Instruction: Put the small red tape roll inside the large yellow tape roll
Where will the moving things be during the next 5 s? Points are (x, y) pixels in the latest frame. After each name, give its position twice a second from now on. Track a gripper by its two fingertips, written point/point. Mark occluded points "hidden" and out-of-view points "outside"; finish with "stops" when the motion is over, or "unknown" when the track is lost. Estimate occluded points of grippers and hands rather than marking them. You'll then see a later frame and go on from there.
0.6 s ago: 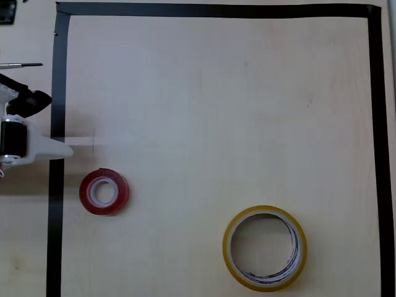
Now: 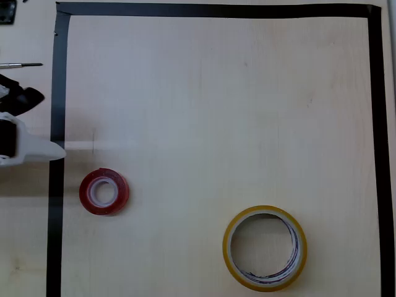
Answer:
small red tape roll: (104, 192) (104, 192) (104, 192) (104, 192) (104, 192) (104, 192) (104, 192) (104, 192) (100, 193) (126, 214) (204, 240)
large yellow tape roll: (265, 249) (265, 249) (265, 249) (265, 249) (265, 249) (265, 249) (265, 249) (265, 249) (265, 249) (265, 249) (273, 253)
gripper: (64, 153)/(64, 153) (72, 173)/(73, 173) (72, 175)/(90, 175) (78, 174)/(96, 174) (80, 179)/(98, 179) (89, 192)/(106, 193) (76, 187)/(97, 187) (80, 187)/(101, 188) (76, 189)/(84, 189) (105, 213)/(113, 213) (203, 237)/(211, 237)

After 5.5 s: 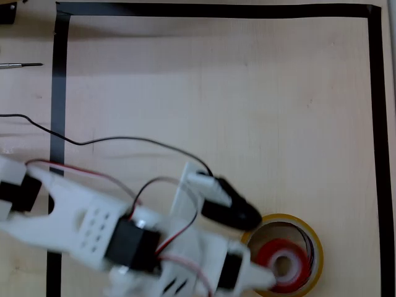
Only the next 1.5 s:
small red tape roll: (282, 265) (282, 260) (282, 255) (282, 251)
gripper: (248, 267)/(267, 273) (234, 289)/outside (171, 282)/(197, 292) (82, 195)/(90, 195)

